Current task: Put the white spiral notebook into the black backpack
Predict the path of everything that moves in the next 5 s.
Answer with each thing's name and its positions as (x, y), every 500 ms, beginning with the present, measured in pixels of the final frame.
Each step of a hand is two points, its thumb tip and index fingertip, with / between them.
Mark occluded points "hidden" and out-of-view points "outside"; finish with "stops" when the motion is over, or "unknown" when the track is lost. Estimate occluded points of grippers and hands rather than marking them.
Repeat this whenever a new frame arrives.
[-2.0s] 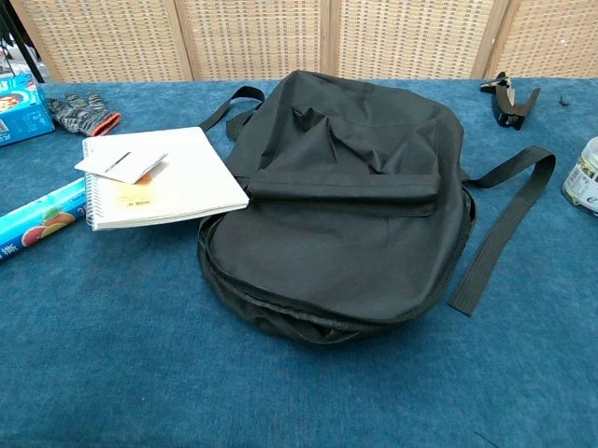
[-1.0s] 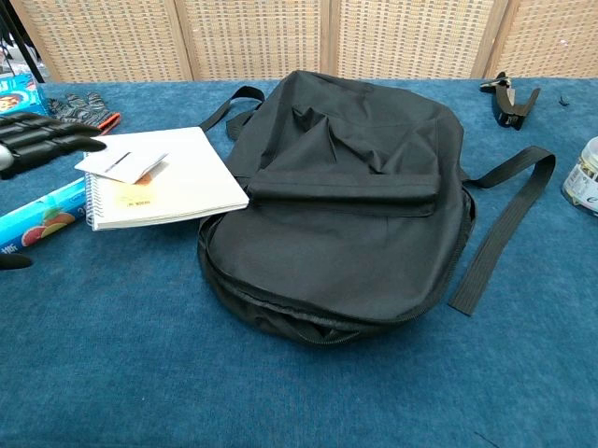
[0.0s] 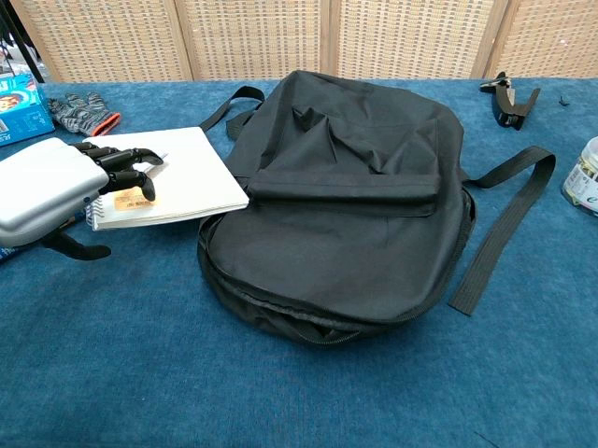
white spiral notebook: (161, 177) (161, 177) (160, 173) (130, 158) (98, 111) (102, 86) (96, 82) (92, 84) (92, 87) (84, 85) (76, 73)
small white paper booklet: (121, 163) (121, 163) hidden (126, 153) hidden hidden (157, 124) stops
left robot hand: (108, 251)/(151, 198) (135, 238)/(162, 196) (140, 216)/(157, 197) (114, 179)/(120, 167) (65, 94)/(69, 75) (71, 46)/(74, 25) (64, 36)/(65, 17) (58, 36)/(59, 17) (53, 41)/(54, 21) (39, 40)/(40, 20) (15, 23)/(16, 0)
right robot hand: outside outside outside outside outside (563, 287)/(449, 147) (507, 325)/(395, 204) (454, 332)/(361, 238) (394, 286)/(351, 233) (377, 236)/(360, 217) (363, 175)/(351, 152)

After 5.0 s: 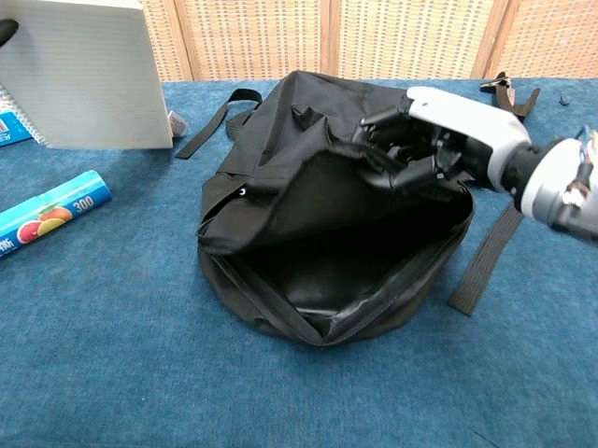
white spiral notebook: (76, 73) (80, 55) (84, 63) (101, 81) (227, 139) (278, 195) (303, 220) (319, 211) (326, 202) (327, 195) (326, 196)
black backpack: (336, 207) (335, 204) (335, 198) (335, 195) (336, 188) (338, 179) (337, 174) (333, 165) (332, 161) (336, 161) (343, 164)
small white paper booklet: (157, 126) (152, 149) (152, 149) hidden (152, 149) (152, 149) hidden (152, 149) stops
left robot hand: (15, 23)/(16, 0) outside outside outside (122, 91)/(139, 56) (232, 176)/(210, 138) (257, 217)/(266, 203) (268, 231)/(290, 216) (277, 231)/(300, 218) (286, 221)/(315, 204) (265, 244)/(329, 181)
right robot hand: (363, 175)/(351, 152) (371, 118)/(374, 96) (387, 107)/(392, 85) (394, 99)/(401, 78) (405, 87)/(411, 65) (413, 75)/(418, 53) (410, 69)/(417, 47) (415, 57)/(421, 33) (425, 53)/(432, 29) (438, 54)/(445, 30) (448, 54)/(455, 32)

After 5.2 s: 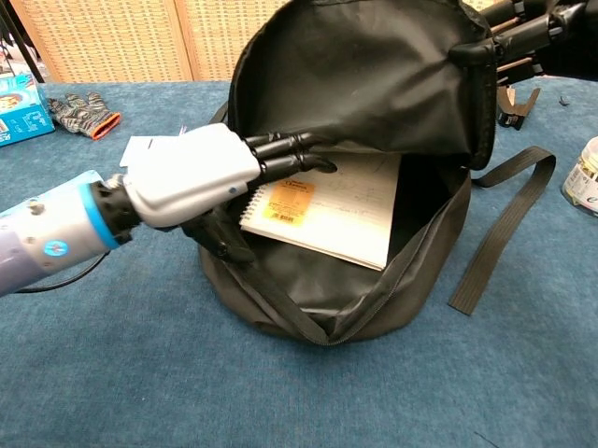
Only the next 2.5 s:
black backpack: (346, 166) (345, 185) (339, 203) stops
left robot hand: (251, 260)/(335, 170) (184, 157)/(215, 60) (124, 101)/(98, 32) (101, 108)/(74, 41) outside outside
right robot hand: (451, 54)/(458, 33) (444, 97)/(445, 74) (424, 185)/(395, 125) (489, 230)/(427, 112) outside outside

